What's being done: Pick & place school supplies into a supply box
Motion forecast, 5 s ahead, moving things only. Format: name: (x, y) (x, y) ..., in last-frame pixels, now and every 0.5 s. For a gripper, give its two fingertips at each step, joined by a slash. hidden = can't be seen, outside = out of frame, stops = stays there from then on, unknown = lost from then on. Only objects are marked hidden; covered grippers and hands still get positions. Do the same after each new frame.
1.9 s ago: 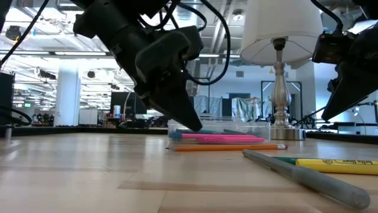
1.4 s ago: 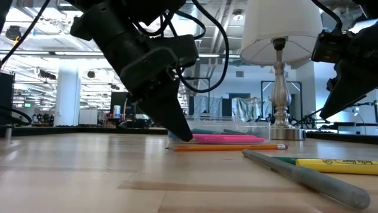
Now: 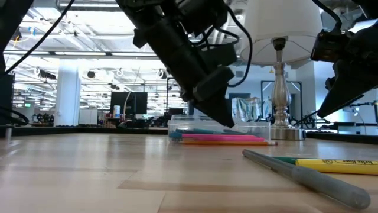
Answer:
orange pencil: (228, 143) (230, 143) (234, 144) (236, 144) stops
clear plastic supply box: (219, 130) (215, 130) (215, 128) (214, 128) (210, 129) (207, 130) stops
robot's left gripper: (229, 124)/(234, 126) (225, 140)/(230, 143) (226, 147)/(230, 149) (227, 151)/(230, 153) (229, 154)/(231, 156) (228, 147)/(229, 149) (221, 146)/(223, 148) (213, 147)/(212, 149) (224, 134)/(227, 135) (233, 132)/(237, 133) (227, 150)/(233, 153)

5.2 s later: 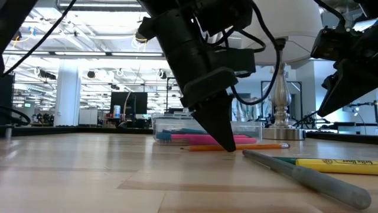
orange pencil: (236, 147) (246, 149) (260, 149) (267, 146) (272, 142) (279, 141) (271, 119) (244, 96) (217, 101) (209, 112) (213, 120)
robot's left gripper: (228, 151)/(231, 155) (223, 156)/(223, 159) (240, 149)/(241, 150) (249, 144)/(250, 145) (250, 143)/(251, 144) (271, 107)/(276, 107) (231, 53)/(237, 55) (189, 38)/(194, 42) (168, 26)/(175, 29) stops
robot's right gripper: (324, 112)/(320, 115) (331, 99)/(319, 102) (334, 129)/(319, 131) (331, 157)/(320, 157) (330, 162)/(329, 162) (335, 153)/(335, 153) (327, 130)/(327, 130) (280, 101)/(280, 101) (250, 103)/(249, 103) (244, 112)/(244, 112) (239, 106)/(238, 107)

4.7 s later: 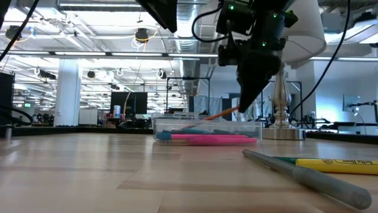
orange pencil: (211, 118) (213, 122) (215, 125) (215, 126) (213, 127) (213, 127) (213, 127) (212, 127) (211, 127) (209, 128) (208, 130)
robot's right gripper: (241, 112)/(241, 112) (243, 104)/(242, 106) (236, 101)/(233, 102) (237, 121)/(235, 122) (235, 123)/(234, 124) (228, 114)/(227, 114) (231, 117)/(228, 117) (234, 128)/(231, 128) (232, 129)/(231, 129) (228, 128)/(228, 127) (230, 127)/(229, 127)

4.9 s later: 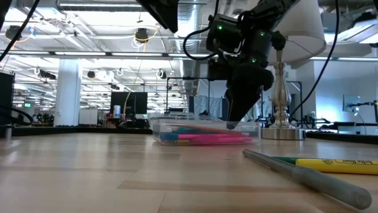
gray pen: (307, 176) (307, 176) (307, 176) (307, 176) (307, 176) (308, 177) (310, 177) (313, 178) (306, 177) (305, 170) (298, 164)
robot's left gripper: (166, 28)/(173, 32) (177, 27)/(183, 30) (239, 31)/(244, 27) (232, 45)/(232, 39) (221, 64)/(213, 55) (254, 85)/(242, 84) (261, 136)/(248, 140) (258, 163)/(244, 167) (216, 179)/(200, 181) (203, 181)/(195, 182) (190, 183)/(187, 183)
robot's right gripper: (230, 127)/(229, 128) (224, 84)/(222, 87) (249, 48)/(246, 52) (292, 52)/(288, 58) (293, 38)/(290, 48) (313, 66)/(313, 77) (360, 93)/(362, 103) (370, 93)/(371, 104) (370, 95)/(371, 105) stops

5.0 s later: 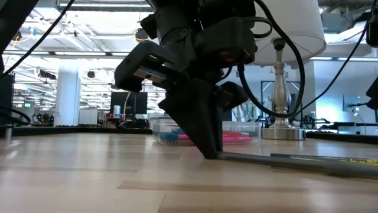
gray pen: (298, 164) (258, 160) (228, 157) (173, 150) (144, 147) (150, 146) (150, 146) (150, 146) (150, 146) (157, 140) (190, 112)
green crayon: (318, 160) (317, 157) (313, 155) (308, 153) (305, 152) stops
robot's left gripper: (190, 183)/(187, 183) (154, 178)/(150, 178) (137, 172)/(134, 173) (101, 162)/(99, 163) (93, 149)/(91, 150) (107, 145)/(95, 149) (147, 134)/(139, 136) (154, 156)/(147, 158) (140, 162)/(138, 163) (158, 148)/(157, 148) (205, 105)/(205, 105)
robot's right gripper: (370, 98)/(371, 107) (370, 98)/(371, 107) (370, 99)/(370, 108) (369, 100)/(369, 108) (367, 101)/(367, 108) (352, 103)/(353, 109) (352, 105)/(352, 110) (349, 105)/(350, 110) stops

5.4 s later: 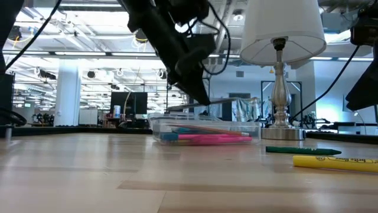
gray pen: (203, 104) (199, 114) (196, 123) (198, 124) (200, 125) (203, 127) (207, 128) stops
green crayon: (303, 151) (303, 151) (303, 151) (303, 151) (303, 151) (303, 151) (303, 151) (303, 151) (303, 151) (302, 150) (291, 142)
robot's left gripper: (208, 104)/(209, 104) (204, 109)/(204, 109) (196, 126)/(197, 126) (195, 127)/(196, 125) (197, 125)/(200, 122) (190, 128)/(194, 125) (205, 71)/(207, 66) (191, 24)/(193, 19) (183, 20)/(186, 16) (181, 22)/(184, 18) (180, 22)/(183, 18)
robot's right gripper: (349, 102)/(349, 108) (346, 100)/(347, 107) (327, 98)/(330, 105) (327, 98)/(329, 105) (326, 97)/(329, 104) (329, 98)/(331, 105) (319, 105)/(318, 110) (296, 124)/(291, 127) (300, 158)/(296, 158) (301, 161)/(301, 161) (292, 149)/(292, 149)

